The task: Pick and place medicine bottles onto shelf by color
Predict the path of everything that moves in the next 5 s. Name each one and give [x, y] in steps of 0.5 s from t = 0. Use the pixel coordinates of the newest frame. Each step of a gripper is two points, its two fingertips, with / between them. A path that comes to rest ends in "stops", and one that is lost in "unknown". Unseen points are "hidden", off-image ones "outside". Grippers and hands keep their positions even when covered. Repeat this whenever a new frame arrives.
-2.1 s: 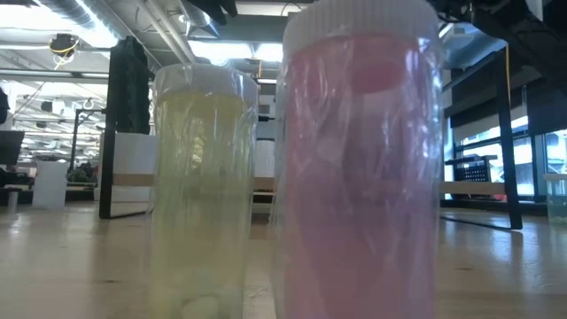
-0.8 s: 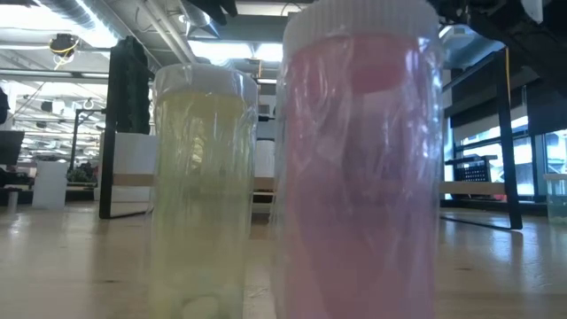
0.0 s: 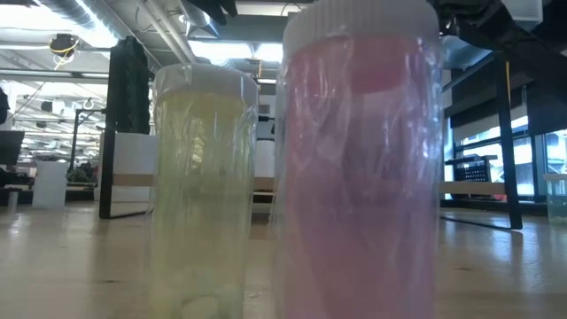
robot's right gripper: [291, 174]/[313, 177] [289, 180]/[311, 183] [289, 180]/[311, 182] [290, 181]/[312, 183] [287, 183]/[309, 185] [288, 184]/[310, 186] [290, 184]/[308, 185] [292, 184]/[305, 186] [294, 185]/[303, 185] [295, 185]/[304, 185] [299, 185]/[307, 186]

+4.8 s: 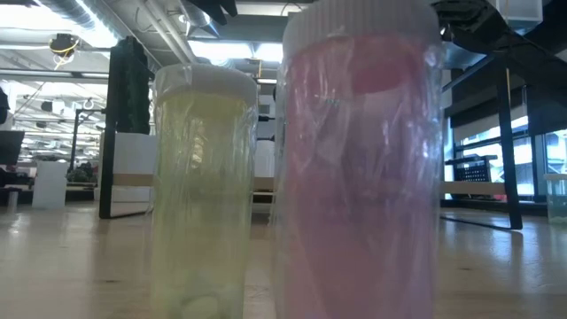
robot's left gripper: [226, 26]/[235, 18] [226, 26]/[235, 18] [226, 26]/[235, 18] [226, 26]/[235, 18] [227, 25]/[234, 19] [229, 24]/[235, 14] [229, 24]/[235, 14] [229, 24]/[235, 14] [233, 19]/[235, 3] stops
robot's right gripper: [297, 185]/[306, 186] [303, 175]/[310, 175] [317, 138]/[323, 139] [329, 88]/[333, 92] [356, 78]/[354, 85] [375, 111]/[369, 117] [370, 122]/[366, 127] [374, 143]/[371, 146] [376, 152]/[372, 155] stops

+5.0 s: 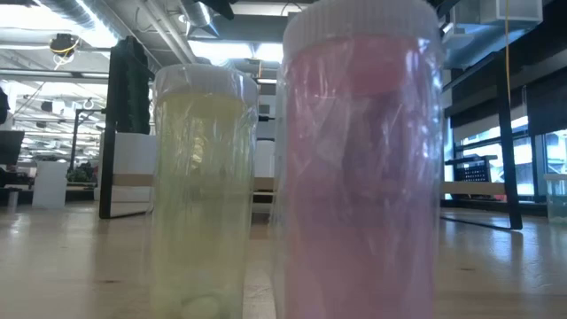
robot's left gripper: [233, 20]/[235, 5] [232, 20]/[235, 5] [232, 20]/[234, 5] [218, 25]/[219, 8] [182, 7]/outside outside outside outside outside outside outside
robot's right gripper: [378, 152]/[374, 157] [378, 151]/[373, 157] [368, 138]/[364, 144] [356, 121]/[352, 128] [356, 71]/[352, 81] [367, 18]/[360, 33] [376, 12]/[365, 28] [380, 5]/[366, 21] [376, 1]/[363, 19] outside/[364, 16] outside

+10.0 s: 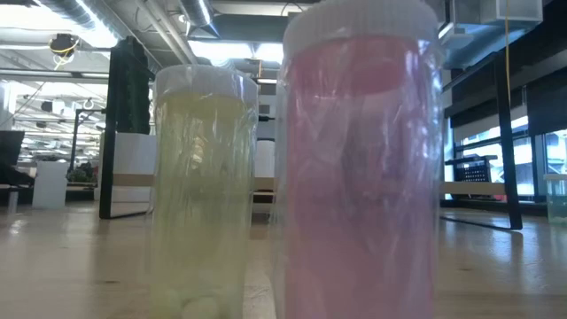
green medicine bottle: hidden hidden hidden hidden [87, 5] [178, 10] hidden hidden hidden hidden hidden
robot's left gripper: outside outside outside outside outside outside [215, 69]/[218, 63] [213, 117]/[215, 115] [212, 131]/[215, 131] [210, 147]/[212, 147] [215, 147]/[219, 148]
robot's right gripper: outside outside outside outside outside outside outside/[359, 8] [367, 2]/[357, 19] stops

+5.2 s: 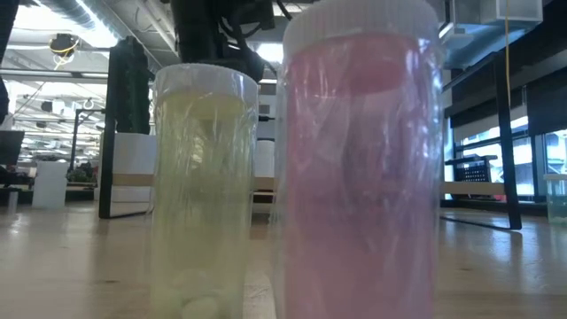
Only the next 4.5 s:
robot's left gripper: [215, 148]/[218, 149] [214, 149]/[218, 149] [212, 149]/[217, 149] [209, 147]/[217, 147] [211, 117]/[218, 116] [222, 54]/[230, 47] [177, 2]/outside outside outside outside
robot's right gripper: [369, 4]/[359, 21] [369, 4]/[359, 21] [369, 4]/[359, 21] [369, 4]/[359, 21] [369, 4]/[359, 21] [369, 4]/[359, 21] [368, 3]/[358, 20] [368, 3]/[358, 20] outside/[366, 10] outside

